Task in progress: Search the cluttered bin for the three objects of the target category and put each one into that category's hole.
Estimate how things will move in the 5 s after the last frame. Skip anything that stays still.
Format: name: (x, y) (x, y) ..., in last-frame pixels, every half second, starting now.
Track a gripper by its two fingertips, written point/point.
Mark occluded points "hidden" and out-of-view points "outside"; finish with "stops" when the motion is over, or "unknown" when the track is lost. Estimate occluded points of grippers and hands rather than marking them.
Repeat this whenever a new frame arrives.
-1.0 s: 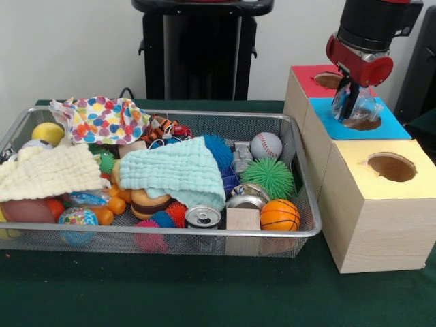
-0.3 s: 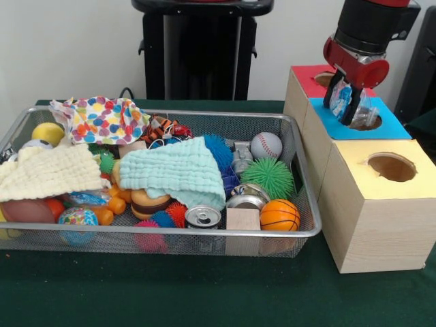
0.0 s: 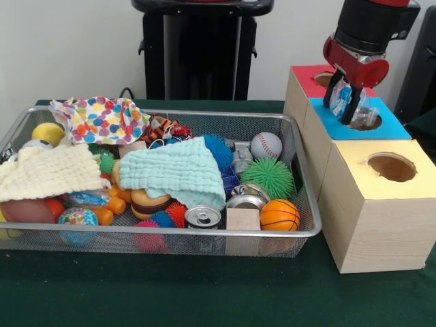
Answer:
crumpled clear and blue plastic wrapper: (352, 106) (351, 106) (351, 107) (352, 108) (358, 112) stops
gripper: (339, 119)/(325, 106) (342, 105)/(329, 91) (354, 87)/(339, 74) (359, 98)/(343, 85) (356, 121)/(341, 108) (360, 135)/(345, 122) (361, 130)/(347, 117) (364, 107)/(350, 93) (344, 143)/(331, 130) (342, 139)/(332, 130) (332, 129)/(332, 129)

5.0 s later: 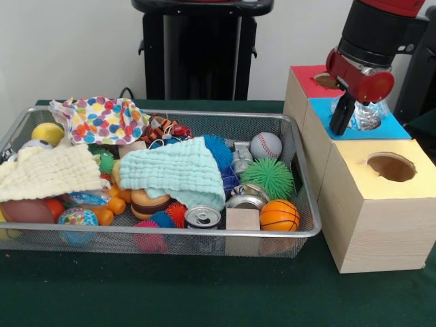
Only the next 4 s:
crumpled clear and blue plastic wrapper: (360, 112) (360, 112) (360, 112) (360, 111) (360, 111) (364, 111) (368, 116) (366, 120) (367, 120)
gripper: (332, 128)/(332, 128) (333, 128)/(333, 128) (340, 125)/(340, 125) (353, 115)/(353, 115) (361, 104)/(361, 104) (365, 100)/(365, 100) (359, 122)/(359, 122) (347, 137)/(347, 137) (334, 124)/(334, 124)

